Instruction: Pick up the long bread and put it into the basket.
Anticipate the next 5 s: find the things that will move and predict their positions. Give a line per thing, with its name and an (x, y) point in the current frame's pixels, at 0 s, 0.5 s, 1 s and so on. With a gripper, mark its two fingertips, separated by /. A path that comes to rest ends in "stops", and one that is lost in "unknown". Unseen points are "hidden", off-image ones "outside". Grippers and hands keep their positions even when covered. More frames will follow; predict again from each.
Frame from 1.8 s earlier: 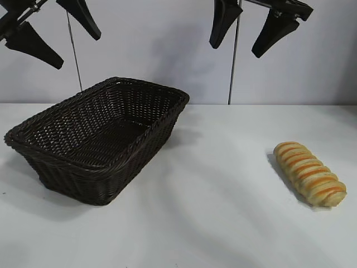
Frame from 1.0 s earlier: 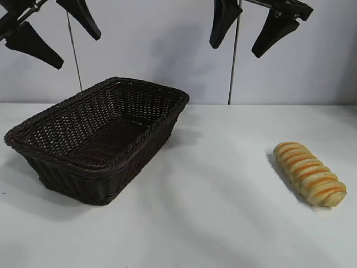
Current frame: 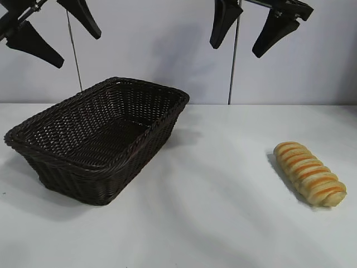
dark wicker basket: (98, 140) (98, 140) (98, 140) (98, 140) (98, 140) (98, 140) (105, 139) (115, 139) (126, 138) (137, 136) (144, 145)
left gripper: (61, 65)/(99, 37) (52, 66)/(93, 37) (37, 84)/(82, 54) (18, 136)/(64, 99) (18, 169)/(57, 125) (26, 185)/(63, 143) (37, 184)/(63, 151) (49, 175)/(61, 155) (58, 162)/(64, 151) (63, 144)/(71, 137) (69, 143)/(79, 139)

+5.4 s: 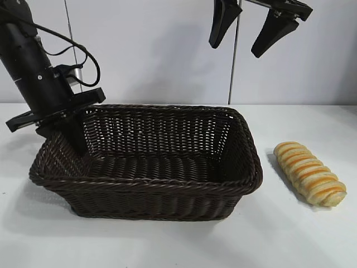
left gripper: (75, 156)/(84, 153) (61, 155)/(94, 149) (65, 131)/(100, 116) (68, 106)/(105, 84) (70, 90)/(109, 61) (71, 89)/(110, 60) (71, 88)/(110, 59) (71, 87)/(110, 58) stops
right gripper: (213, 46)/(255, 56) (213, 46)/(255, 56) (213, 46)/(255, 56) (213, 46)/(255, 56) (213, 46)/(255, 56) (221, 53)/(264, 59) (258, 83)/(300, 77) (272, 109)/(315, 104) (287, 135)/(330, 130) (291, 150)/(327, 145) (293, 163)/(322, 157)

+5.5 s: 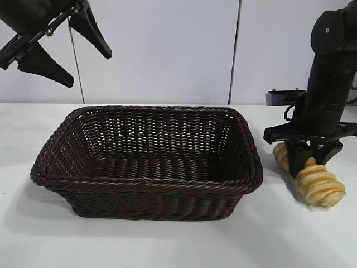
long striped bread: (310, 174) (313, 139) (311, 93) (257, 91) (199, 105) (174, 133) (172, 141) (171, 148) (170, 156) (170, 161) (170, 161)
right gripper: (295, 175)/(317, 169) (298, 140)/(321, 134) (295, 94)/(319, 88) (242, 92)/(264, 86) (185, 107)/(207, 99) (163, 136)/(183, 127) (157, 140)/(188, 133) (177, 106)/(211, 108) (197, 73)/(234, 83) (211, 48)/(251, 65) (210, 48)/(250, 65)

